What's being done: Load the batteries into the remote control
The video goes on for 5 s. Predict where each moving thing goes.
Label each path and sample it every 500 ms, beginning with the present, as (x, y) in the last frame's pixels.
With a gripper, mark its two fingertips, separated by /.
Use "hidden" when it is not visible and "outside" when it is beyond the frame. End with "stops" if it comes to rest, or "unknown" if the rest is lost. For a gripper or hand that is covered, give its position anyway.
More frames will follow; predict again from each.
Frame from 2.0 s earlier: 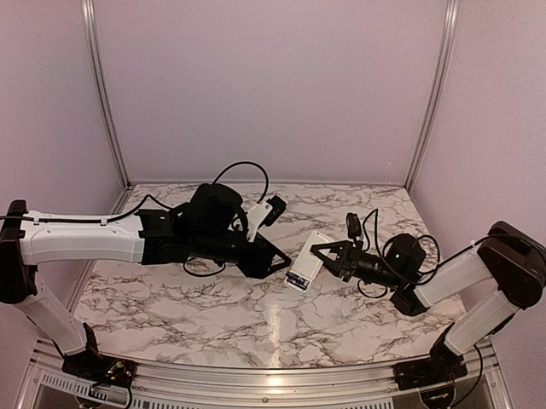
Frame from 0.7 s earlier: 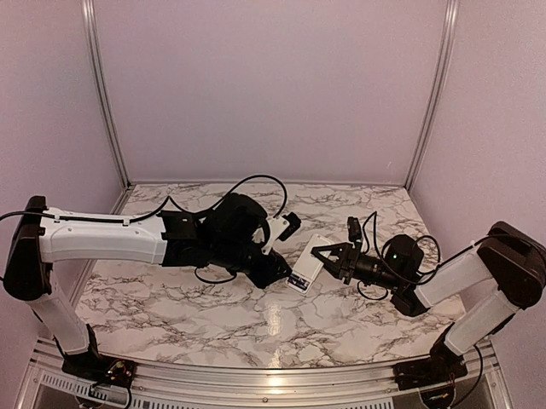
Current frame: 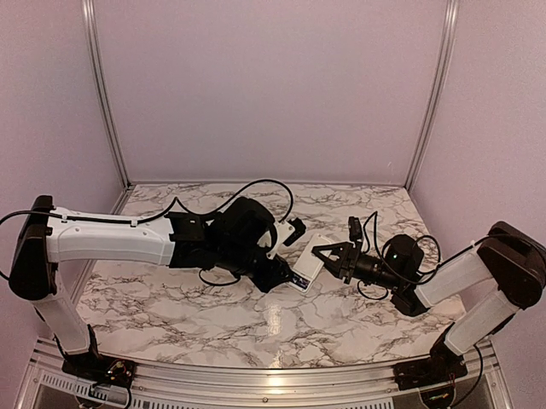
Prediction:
robot's left gripper: (288, 274)/(292, 278) (282, 272)/(290, 280) (286, 266)/(294, 273) (288, 265)/(294, 271) (289, 268)/(293, 272) (293, 273)/(295, 275) (295, 276)/(296, 276) (300, 276)/(301, 277) (257, 249)/(282, 269) (281, 272)/(297, 283) (289, 273)/(300, 280)
robot's right gripper: (314, 249)/(314, 252) (315, 248)/(314, 251) (314, 249)/(314, 251) (314, 249)/(314, 251) (315, 248)/(315, 251) (315, 250)/(315, 252) (315, 251)/(315, 254) (315, 252)/(316, 254) (315, 250)/(315, 252) (309, 241)/(309, 243) (306, 243)/(306, 244)

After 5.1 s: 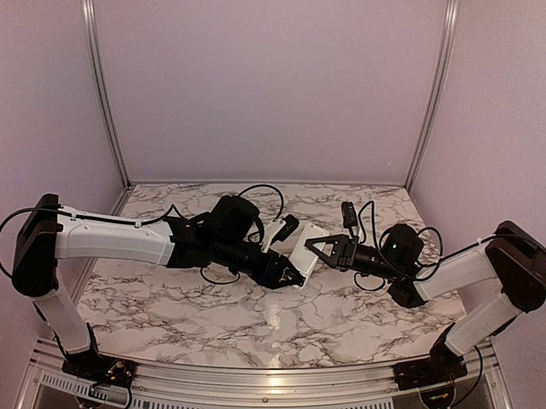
white remote control: (305, 256) (310, 254) (312, 261) (313, 263) (314, 262) (315, 260) (301, 274) (290, 294) (282, 300) stops
robot's left gripper: (291, 273)/(300, 279) (276, 260)/(299, 274) (273, 248)/(297, 264) (296, 252)/(323, 273) (304, 255)/(324, 271) (307, 255)/(324, 267) (286, 274)/(298, 289) (284, 290)/(290, 308) (278, 295)/(282, 313) (276, 283)/(281, 312) (256, 253)/(269, 261)
robot's right gripper: (306, 243)/(306, 244) (311, 241)/(311, 242) (314, 248)/(314, 250) (314, 250)/(315, 252) (314, 251)/(316, 252) (318, 247)/(319, 249) (338, 239)/(344, 247) (365, 231)/(376, 240) (362, 235)/(373, 241) (359, 238)/(370, 242) (353, 238)/(368, 238)

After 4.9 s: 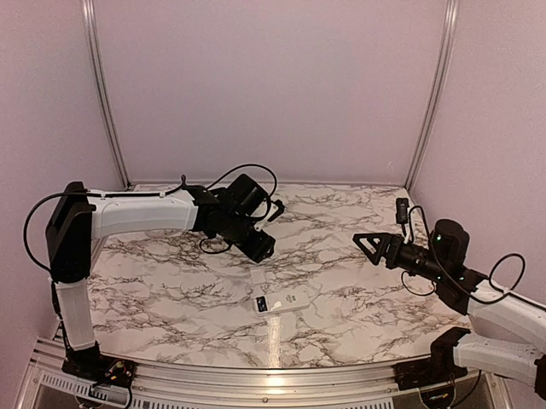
white battery cover: (258, 275) (258, 275) (258, 275) (270, 246) (283, 242) (283, 250) (283, 254) (284, 259) (285, 263) (289, 248) (281, 270)
robot's left gripper: (256, 242)/(272, 255) (257, 269)/(269, 272) (264, 272)/(268, 273) (264, 265)/(264, 265) (286, 247)/(286, 247) (278, 251)/(278, 251) (277, 258)/(277, 258) (279, 261)/(279, 261) (291, 249)/(263, 260) (257, 185)/(263, 211) (241, 238)/(251, 284)
robot's right gripper: (355, 237)/(368, 238) (353, 238)/(368, 238) (352, 239)/(368, 238) (348, 240)/(360, 238) (340, 240)/(334, 221) (320, 260)/(307, 239) (303, 270)/(289, 249) (294, 269)/(286, 257) (292, 268)/(291, 267) (294, 247)/(294, 247) (285, 266)/(285, 266)

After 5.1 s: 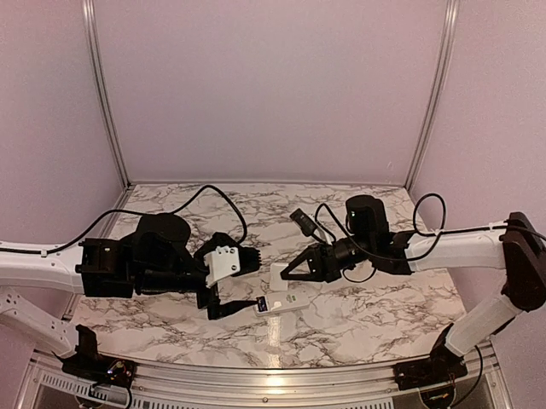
white battery cover: (279, 277) (278, 283) (272, 291) (271, 291) (260, 294) (260, 298) (260, 299) (261, 301) (260, 301) (259, 300) (252, 302)
robot's left gripper: (249, 253)/(256, 301) (267, 267)/(269, 309) (273, 273)/(273, 307) (273, 278)/(273, 304) (258, 284)/(264, 306) (256, 295)/(262, 314) (258, 295)/(263, 313) (259, 298)/(263, 316) (258, 297)/(262, 315) stops
robot's right gripper: (283, 275)/(283, 275) (277, 285)/(277, 285) (275, 288)/(275, 288) (275, 288)/(274, 288) (294, 274)/(294, 275) (296, 277)/(297, 278) (294, 279)/(294, 280) (289, 283)/(289, 284) stops

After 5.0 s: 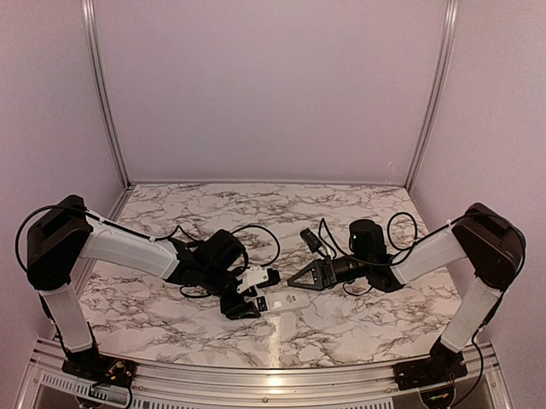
white battery cover: (252, 302) (245, 307) (245, 313) (246, 314) (247, 314) (245, 310) (252, 307) (260, 304) stops
robot's left gripper: (255, 295)/(259, 316) (234, 279)/(247, 310) (231, 295)/(248, 323) (234, 306)/(248, 330) (242, 309)/(252, 325) (240, 306)/(248, 323) (252, 292)/(257, 311) (257, 295)/(260, 314) stops
robot's right gripper: (289, 283)/(289, 284) (290, 285)/(290, 285) (291, 286)/(291, 286) (291, 286)/(291, 286) (291, 286)/(291, 286) (295, 287)/(295, 287) (303, 305)/(304, 305) (304, 313)/(305, 314) (303, 310)/(303, 310) (299, 300)/(300, 300) (297, 298)/(298, 298)

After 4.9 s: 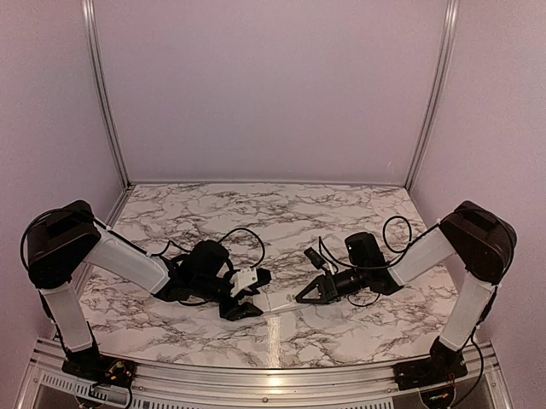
robot's right gripper: (297, 299)/(298, 299) (279, 293)/(279, 293) (265, 296)/(267, 296) (258, 301)/(259, 301) (257, 301)/(258, 301) (257, 301)/(258, 301) (256, 300)/(257, 300) (256, 300)/(257, 300) (257, 300)/(257, 300) (263, 299)/(264, 299) (268, 300)/(268, 301)

